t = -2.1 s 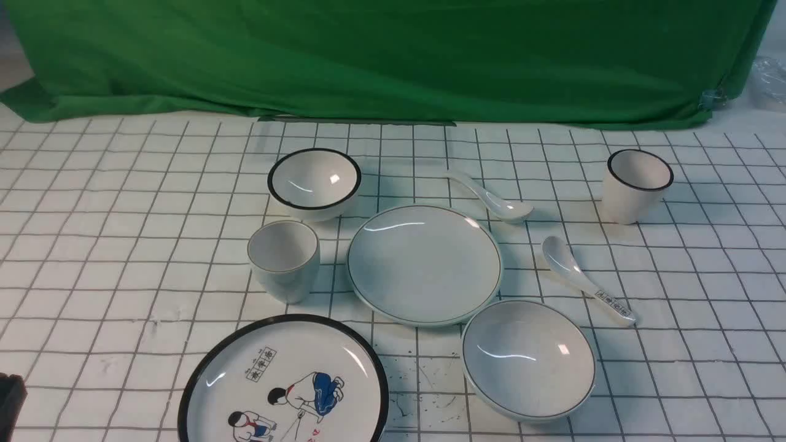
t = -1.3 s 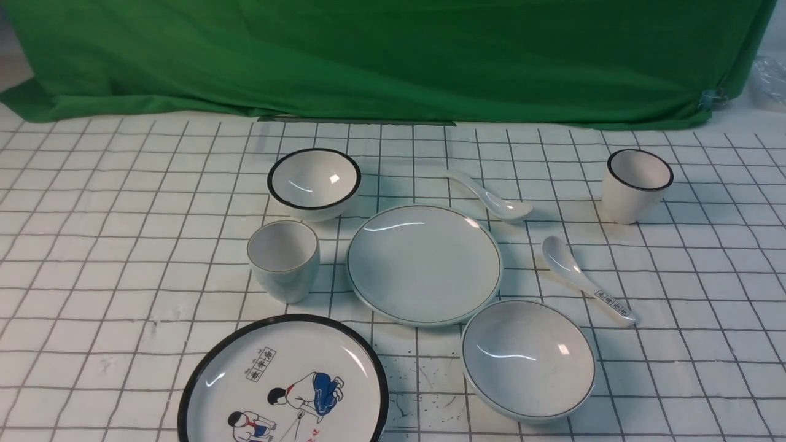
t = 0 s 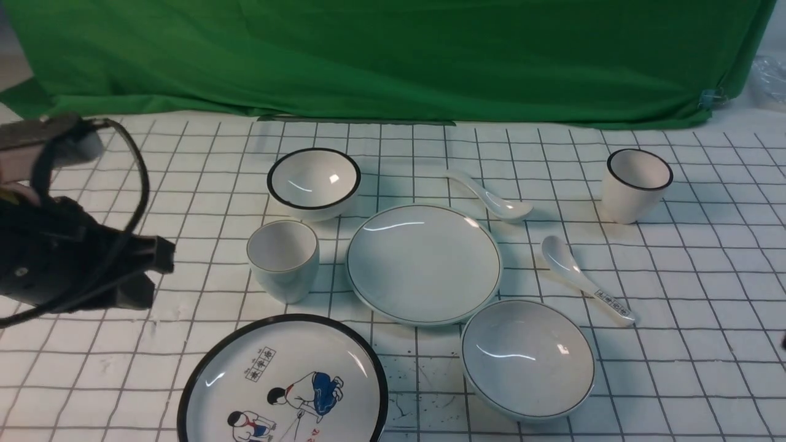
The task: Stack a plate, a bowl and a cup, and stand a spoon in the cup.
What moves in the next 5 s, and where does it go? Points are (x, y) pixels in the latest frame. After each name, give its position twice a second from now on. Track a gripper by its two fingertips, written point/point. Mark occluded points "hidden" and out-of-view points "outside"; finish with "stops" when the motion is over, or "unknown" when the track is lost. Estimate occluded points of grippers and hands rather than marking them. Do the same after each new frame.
pale bowl with thin rim: (529, 361) (529, 361) (527, 362) (496, 330) (458, 290) (420, 249) stops
pale cup with thin rim: (284, 260) (284, 260) (284, 260) (284, 260) (284, 260) (284, 260) (284, 260) (285, 247) (314, 198) (414, 221) (418, 233)
robot's left gripper: (148, 292)/(150, 292) (181, 316)/(183, 316) (184, 306)/(186, 306) (182, 294)/(184, 294) (183, 287)/(185, 287) (197, 253)/(199, 253) (257, 209)/(267, 210) (259, 258)/(283, 259) (318, 163)/(322, 163) (397, 227)/(400, 228) (405, 239)/(409, 239)
robot's right gripper: outside (567, 266)/(605, 262) (541, 330)/(567, 325) (499, 180)/(505, 179) (444, 200)/(450, 199) (436, 213)/(461, 212) (494, 89)/(504, 88) (549, 67)/(562, 64) (548, 73)/(562, 70) (547, 73)/(563, 68) (544, 62)/(562, 58)

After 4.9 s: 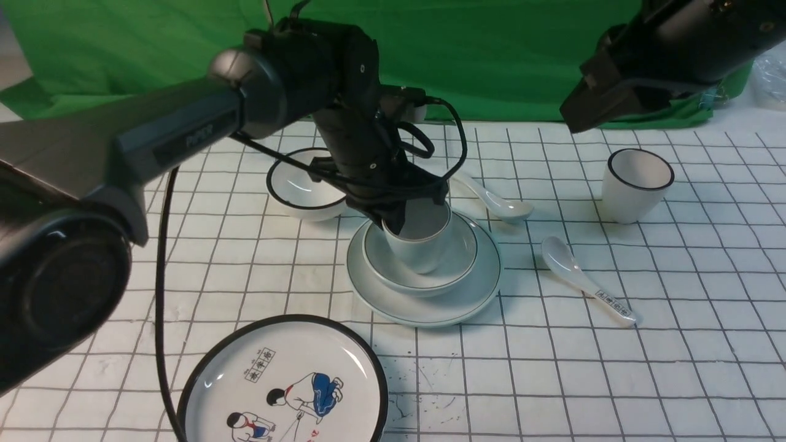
plain white spoon: (493, 198) (493, 198) (493, 198) (493, 196) (494, 194) (534, 106) (516, 70) (454, 116) (422, 147) (412, 167) (413, 181)
robot's left gripper: (406, 237)/(409, 237) (402, 192)/(433, 197) (356, 108)/(357, 109) (260, 175)/(260, 175) (249, 159)/(249, 159) (240, 153)/(241, 153) (134, 214)/(134, 214) (52, 316)/(52, 316) (61, 287)/(61, 287) stops
robot's right gripper: (544, 62)/(562, 58) (581, 32)/(608, 22) (491, 89)/(529, 71) (449, 161)/(481, 147) (455, 172)/(468, 167) (495, 48)/(512, 44) (496, 14)/(515, 13) (415, 68)/(436, 66) (400, 93)/(419, 92) (390, 122)/(409, 119) (395, 139)/(413, 135)

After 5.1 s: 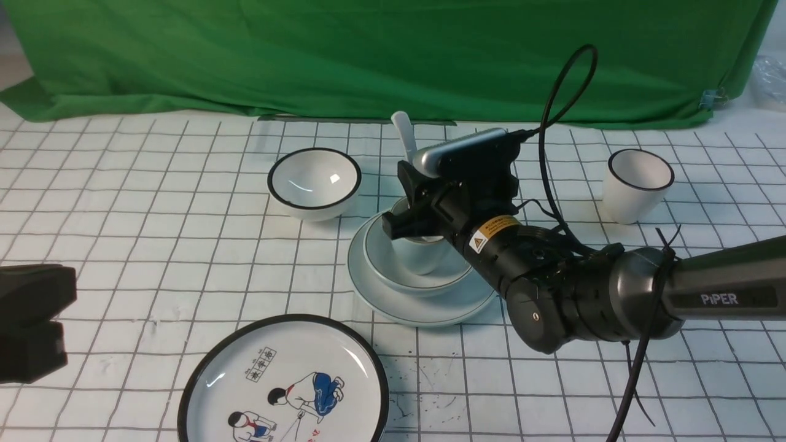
robot's left gripper: (65, 290)/(65, 290) (65, 291)/(65, 291) (76, 220)/(76, 221) (81, 175)/(82, 175) (102, 189)/(103, 189) (83, 144)/(83, 145) outside (2, 394)/(2, 394) stops
robot's right gripper: (393, 139)/(415, 134) (393, 123)/(420, 114) outside outside outside outside outside outside outside outside outside

